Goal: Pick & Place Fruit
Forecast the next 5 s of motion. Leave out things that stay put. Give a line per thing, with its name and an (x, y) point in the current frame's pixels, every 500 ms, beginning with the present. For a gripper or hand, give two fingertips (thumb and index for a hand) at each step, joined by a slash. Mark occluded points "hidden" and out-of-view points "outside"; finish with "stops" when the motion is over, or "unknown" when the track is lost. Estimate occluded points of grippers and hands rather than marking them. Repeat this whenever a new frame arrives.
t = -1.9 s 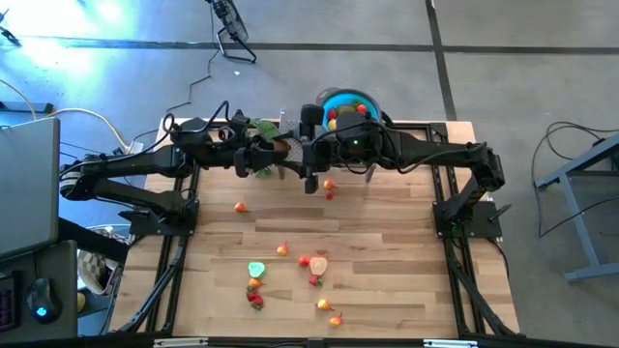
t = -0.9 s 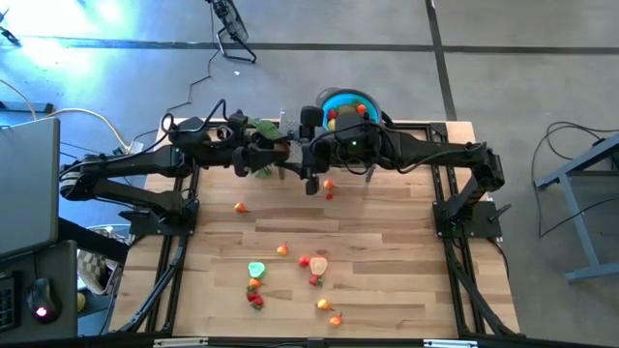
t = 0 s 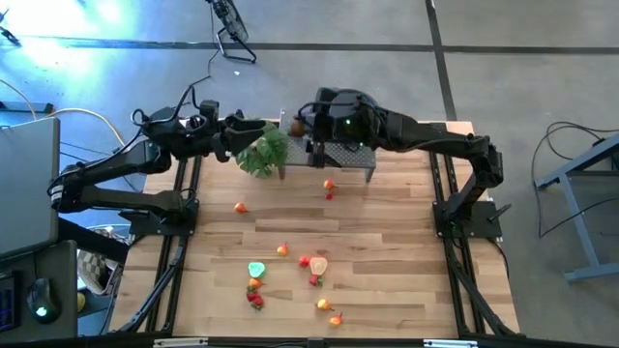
round brown fruit: (298, 128) (317, 119) (330, 113) (332, 116) (336, 118) (336, 119) (337, 120) hidden hidden hidden hidden
human hand: outside outside outside (361, 334)/(370, 326) (368, 330)/(376, 320) (373, 336)/(380, 323) (375, 340)/(382, 325) outside outside outside outside
robot's left gripper: (266, 123)/(264, 132) (266, 123)/(264, 132) (266, 123)/(264, 132) (266, 123)/(264, 132) (266, 123)/(264, 132) (266, 124)/(265, 133) (266, 125)/(266, 135) (267, 126)/(267, 137) (267, 130)/(268, 137) (267, 138)/(268, 140) (268, 142)/(268, 142)
robot's right gripper: (292, 136)/(295, 119) (312, 126)/(316, 113) (327, 118)/(331, 106) (325, 122)/(329, 111) (331, 120)/(337, 109) (330, 122)/(337, 108) (332, 117)/(339, 102) (326, 132)/(329, 123) (319, 151)/(320, 148) (309, 156)/(309, 156) (305, 154)/(305, 154)

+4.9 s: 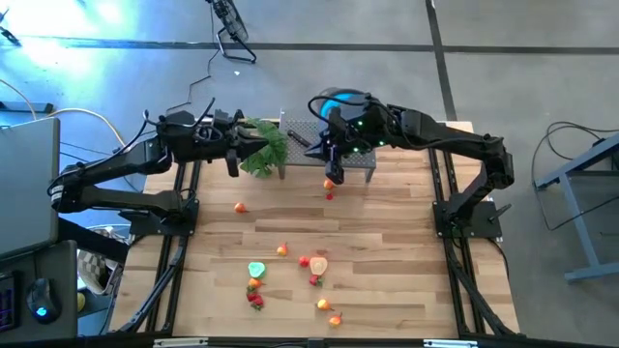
robot's left gripper: (268, 141)/(269, 141) (270, 159)/(270, 159) (245, 180)/(245, 180) (233, 189)/(233, 189) (227, 196)/(227, 196) (230, 202)/(230, 202) (224, 205)/(224, 205) (221, 203)/(226, 206) (215, 203)/(232, 211) (221, 201)/(240, 207) (226, 207)/(245, 212)
robot's right gripper: (306, 154)/(306, 154) (305, 158)/(305, 158) (301, 159)/(301, 159) (301, 164)/(301, 164) (309, 178)/(309, 178) (329, 185)/(329, 185) (342, 184)/(342, 183) stops

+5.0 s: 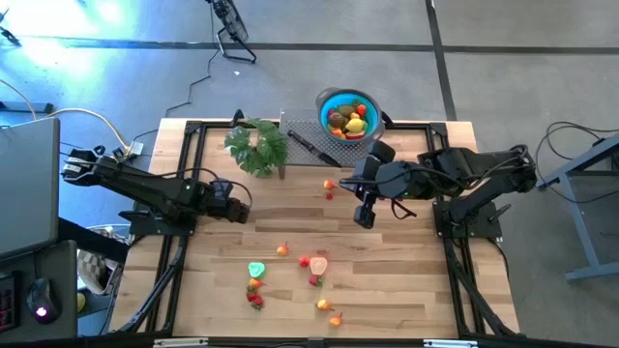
robot's left gripper: (226, 207)/(245, 212) (225, 214)/(243, 218) (225, 213)/(244, 219) (229, 204)/(248, 207) (230, 206)/(250, 208) (231, 207)/(245, 208) (234, 208)/(243, 208) (233, 211)/(241, 211) (240, 211)/(248, 212) (264, 215)/(269, 216) (277, 216)/(278, 216)

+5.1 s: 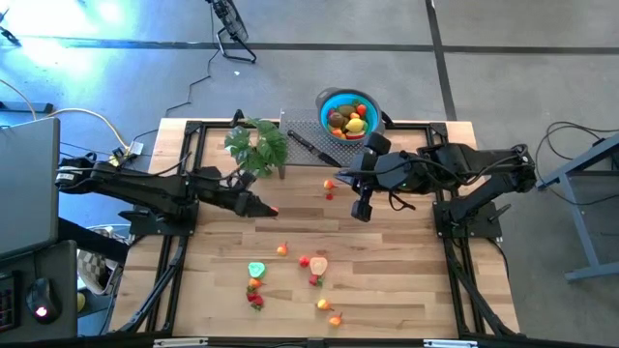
small orange-red fruit: (273, 211) (271, 198) (274, 177) stops
robot's left gripper: (278, 215)/(278, 215) (278, 200)/(273, 201) (282, 178)/(278, 179) (281, 174)/(278, 175) stops
robot's right gripper: (337, 176)/(337, 176) (333, 174)/(333, 174) (330, 173)/(330, 172) (322, 166)/(322, 165) (308, 190)/(309, 168) (292, 193)/(295, 169) (283, 198)/(285, 173) (275, 184)/(279, 160) (266, 191)/(268, 167) (266, 183)/(268, 168) (267, 181)/(268, 171)

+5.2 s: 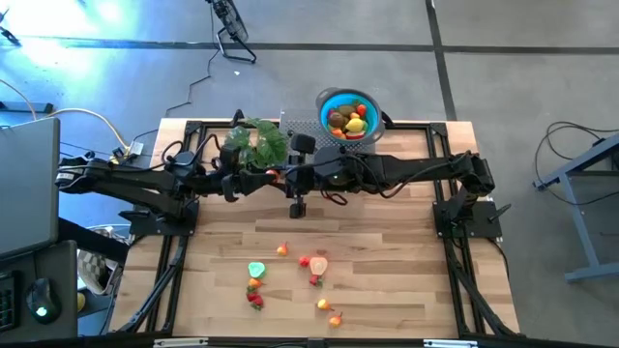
small orange-red fruit: (273, 176) (273, 175) (291, 147) (309, 119) hidden hidden hidden hidden hidden hidden hidden
robot's left gripper: (281, 172)/(277, 176) (274, 159)/(268, 169) (251, 142)/(248, 150) (246, 134)/(245, 142) (242, 126)/(244, 135) (241, 124)/(244, 133) (240, 124)/(243, 133) (240, 124)/(243, 133) (241, 124)/(244, 133) (246, 132)/(247, 142) (249, 140)/(249, 148)
robot's right gripper: (267, 182)/(268, 172) (268, 180)/(269, 170) (279, 160)/(282, 152) (303, 123)/(308, 117) (330, 95)/(337, 91) (338, 99)/(344, 96) (342, 107)/(348, 104) (341, 106)/(351, 101) (334, 105)/(340, 101) (325, 131)/(328, 127) (319, 160)/(321, 157)

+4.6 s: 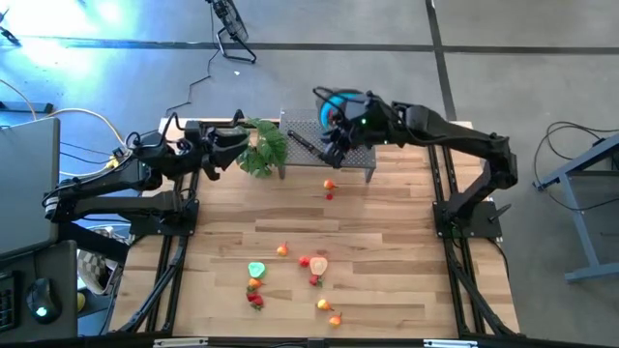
robot's left gripper: (248, 136)/(248, 145) (249, 140)/(249, 148) (249, 140)/(250, 149) (250, 141)/(251, 148) (250, 143)/(252, 149) (251, 148)/(253, 154) (251, 148)/(253, 154) (251, 148)/(253, 154) (251, 150)/(254, 156) stops
robot's right gripper: (323, 139)/(325, 136) (319, 166)/(321, 163) (322, 193)/(324, 190) (336, 203)/(338, 200) (340, 221)/(342, 218) (336, 223)/(338, 220) (330, 236)/(332, 233) (317, 238)/(318, 237) (325, 228)/(325, 228) (320, 214)/(320, 214) (327, 200)/(327, 200)

